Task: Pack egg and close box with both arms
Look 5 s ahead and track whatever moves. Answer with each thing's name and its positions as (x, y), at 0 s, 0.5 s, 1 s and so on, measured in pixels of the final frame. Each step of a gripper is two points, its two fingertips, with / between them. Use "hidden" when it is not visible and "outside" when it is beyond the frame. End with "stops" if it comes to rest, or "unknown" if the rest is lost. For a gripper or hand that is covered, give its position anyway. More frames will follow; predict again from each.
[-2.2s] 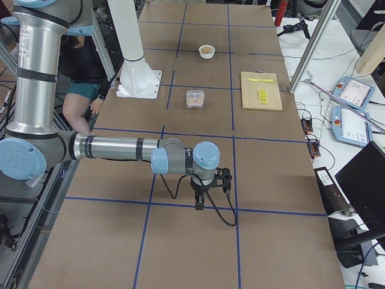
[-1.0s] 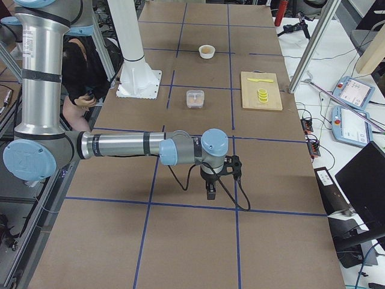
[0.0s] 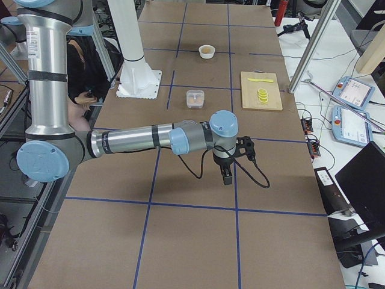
robot's left gripper: outside outside/(222, 0) (222, 9)/(218, 12) (213, 27)/(211, 30) (210, 37)/(210, 41) (208, 43)/(209, 48) (206, 46)/(206, 52) (205, 48)/(205, 53) (206, 50)/(206, 55) stops

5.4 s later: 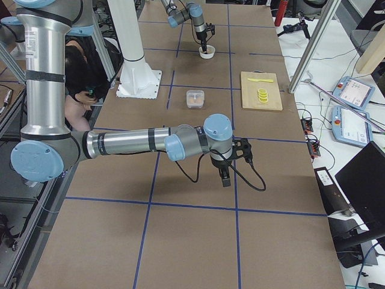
brown egg: (205, 51) (209, 47) (212, 44) (218, 45) (213, 56) (207, 66) (202, 76) (196, 85) (194, 88) (193, 90) (192, 92)
robot's left gripper: (205, 52)/(205, 56) (206, 51)/(205, 55) (211, 45)/(210, 48) (218, 46)/(216, 49) (218, 55)/(215, 56) (210, 68)/(205, 69) (202, 79)/(195, 80) (198, 87)/(192, 89) (197, 92)/(191, 94) stops

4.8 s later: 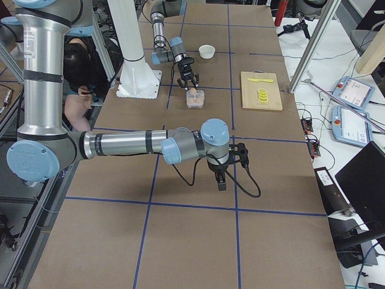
robot's left gripper: (196, 93)/(189, 95) (195, 93)/(188, 95) (195, 93)/(187, 95) (196, 92)/(187, 94) (197, 87)/(184, 90) (204, 80)/(193, 83) (213, 63)/(203, 67) (229, 40)/(222, 46) (235, 30)/(229, 37) (232, 19)/(229, 26) (227, 2)/(226, 8)
robot's right gripper: (218, 167)/(222, 187) (218, 168)/(221, 188) (218, 168)/(221, 188) (217, 169)/(221, 188) (217, 169)/(220, 189) (216, 169)/(220, 189) (215, 170)/(218, 190) (213, 172)/(216, 192) (213, 172)/(216, 192) stops

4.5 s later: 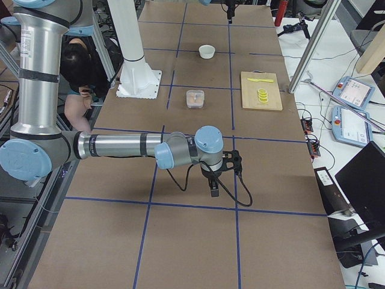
robot's left gripper: (231, 18)/(229, 25) (227, 1)/(226, 7) outside outside outside stops
robot's right gripper: (212, 173)/(215, 193) (211, 174)/(214, 194) (211, 174)/(214, 194) (212, 172)/(214, 192) (214, 151)/(216, 170) (208, 121)/(208, 137) (201, 105)/(200, 118) (200, 84)/(198, 96) (201, 76)/(198, 88) (204, 86)/(202, 97) (212, 105)/(214, 117)

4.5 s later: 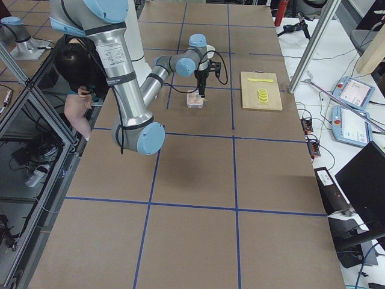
robot's right gripper: (204, 87)/(203, 99) (213, 107)/(215, 119) (218, 151)/(225, 166) (208, 190)/(211, 211) (207, 190)/(210, 212) (207, 189)/(209, 211) (204, 191)/(206, 213) (201, 193)/(202, 215) (201, 193)/(202, 215) (200, 193)/(201, 215) (198, 194)/(199, 216)

